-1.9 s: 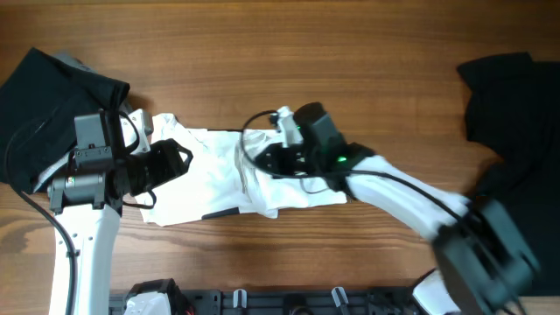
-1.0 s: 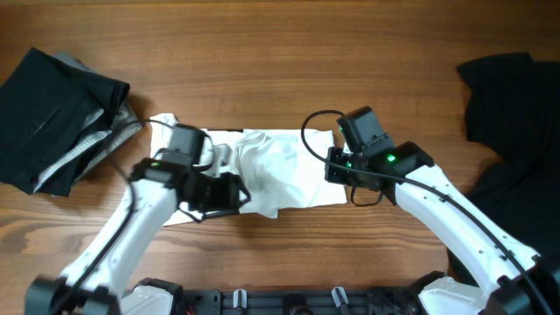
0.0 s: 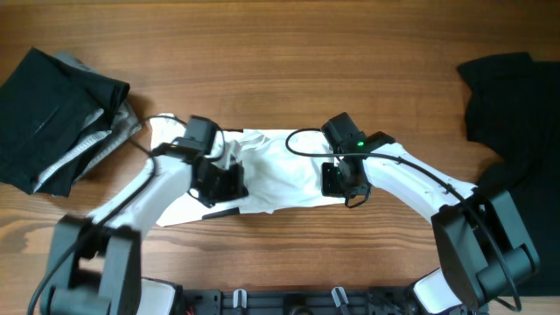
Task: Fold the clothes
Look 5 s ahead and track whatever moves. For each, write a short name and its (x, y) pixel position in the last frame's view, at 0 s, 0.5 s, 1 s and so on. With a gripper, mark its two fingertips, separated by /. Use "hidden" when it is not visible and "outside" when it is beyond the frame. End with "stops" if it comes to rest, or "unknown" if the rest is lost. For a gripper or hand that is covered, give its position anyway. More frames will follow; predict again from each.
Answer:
robot's left gripper: (247, 193)/(247, 193) (230, 194)/(242, 192) (242, 202)/(264, 200) (255, 207)/(255, 207) (251, 178)/(251, 178) (256, 156)/(256, 156) (255, 170)/(255, 170) (223, 198)/(245, 200) (272, 142)/(272, 142) (244, 150)/(244, 150) (193, 128)/(207, 125)

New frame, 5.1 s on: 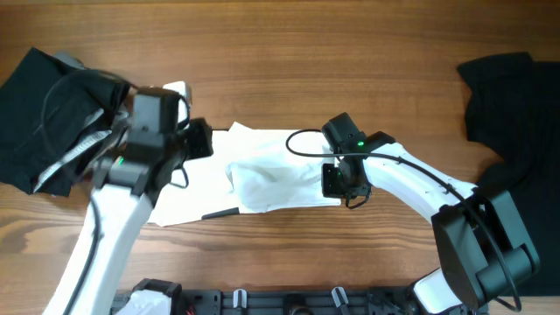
white garment with black trim: (238, 172) (238, 172) (238, 172) (238, 172) (244, 171) (255, 169) (266, 167) (304, 155) (285, 157) (274, 159) (274, 159)
robot's left gripper: (193, 133)/(209, 130) (226, 161)/(242, 161) (200, 167)/(224, 164) (165, 190)/(197, 182) (177, 183)/(192, 178) (152, 190)/(175, 178) (150, 190)/(173, 178) (150, 188)/(173, 176) (150, 188)/(174, 175) (151, 188)/(174, 175) (154, 186)/(183, 172)
robot's right gripper: (334, 191)/(335, 191) (334, 191)/(335, 191) (323, 177)/(341, 176) (325, 149)/(357, 150) (320, 159)/(346, 161) (315, 163)/(324, 163) (357, 155)/(358, 155) (385, 128)/(386, 128) (303, 132)/(304, 132) (256, 145)/(271, 143) (253, 151)/(275, 144)

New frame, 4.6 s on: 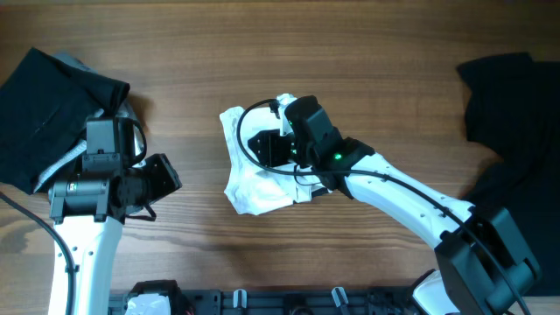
white garment with black trim: (273, 158) (274, 159) (275, 159) (274, 162) (271, 165) (268, 167) (266, 170) (264, 172) (261, 175) (257, 176) (256, 176)
robot's left gripper: (151, 188)/(174, 175) (162, 184)/(190, 172) (226, 169)/(251, 164) (257, 181)/(258, 181) (245, 190)/(246, 190) (243, 200)/(244, 200) (218, 185)/(232, 181) (239, 163)/(240, 163) (236, 203)/(236, 203) (216, 153)/(228, 149) (218, 151)/(223, 150)
robot's right gripper: (248, 145)/(264, 141) (262, 158)/(285, 152) (313, 131)/(336, 134) (316, 144)/(335, 146) (316, 144)/(334, 146) (316, 146)/(335, 147) (307, 152)/(324, 154) (307, 154)/(310, 155) (307, 188)/(308, 188) (294, 145)/(295, 145) (296, 158)/(296, 158)

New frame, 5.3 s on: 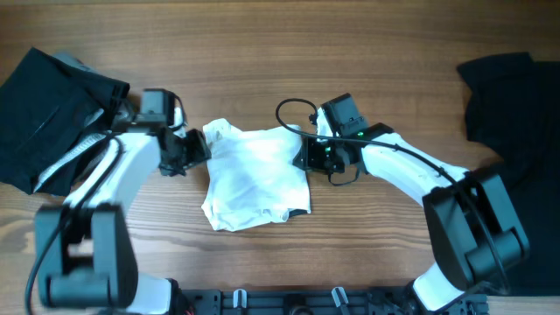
white garment with black trim: (256, 176) (256, 176) (256, 176) (256, 176) (256, 162) (255, 146) (255, 146) (256, 144) (260, 136) (238, 119) (157, 83)
robot's left gripper: (190, 161)/(209, 152) (177, 164)/(207, 153) (192, 166)/(198, 164) (230, 197)/(230, 197) (218, 161)/(218, 161) (193, 153)/(219, 138) (211, 190)/(237, 167) (238, 177)/(253, 152) (249, 152)/(252, 147) (240, 149)/(241, 148) (155, 52)/(156, 51)
robot's right gripper: (294, 162)/(302, 163) (287, 154)/(317, 152) (297, 160)/(307, 160) (306, 132)/(317, 131) (307, 135)/(318, 135) (302, 130)/(313, 129) (294, 143)/(302, 144) (294, 144)/(302, 144) (294, 144)/(301, 144) (297, 147)/(304, 147) (302, 133)/(311, 133)

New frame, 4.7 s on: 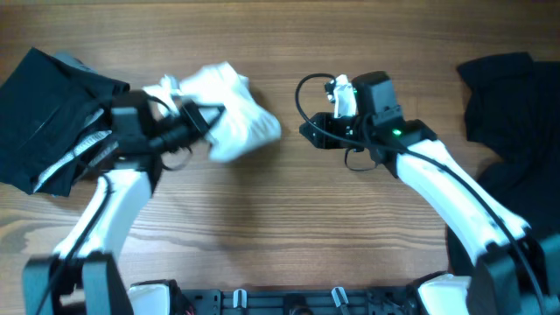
white garment with black trim: (227, 111) (95, 58) (19, 54) (37, 91) (44, 105) (45, 107) (45, 110) (44, 114) stops
robot's left gripper: (219, 106)/(220, 106) (93, 46)/(94, 46) outside (11, 82)/(16, 71) (30, 94)/(35, 79) outside (62, 128)/(62, 128) (57, 106)/(65, 99) (80, 137)/(140, 132) (77, 141)/(137, 134) (77, 142)/(137, 135)
robot's right gripper: (300, 130)/(308, 130) (304, 139)/(313, 139) (306, 145)/(314, 145) (306, 145)/(315, 145) (306, 145)/(315, 145) (306, 145)/(315, 145) (307, 148)/(316, 147) (322, 133)/(332, 132) (355, 139)/(405, 124) (357, 147)/(406, 136) (374, 122)/(431, 112)

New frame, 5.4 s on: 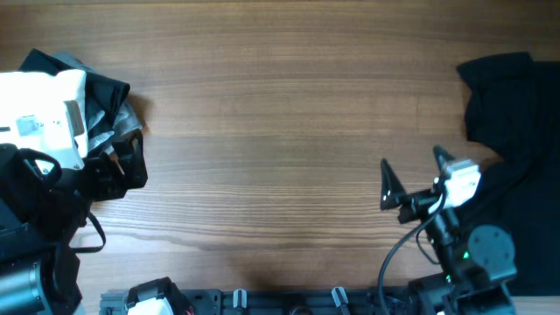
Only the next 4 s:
robot's left gripper: (77, 142)/(137, 135) (77, 142)/(137, 135) (77, 142)/(137, 135) (75, 142)/(136, 135) (64, 157)/(131, 152) (94, 169)/(154, 167) (122, 167)/(173, 165) (135, 167)/(183, 168) (135, 167)/(183, 168)
robot's right gripper: (379, 167)/(430, 153) (368, 174)/(411, 162) stops

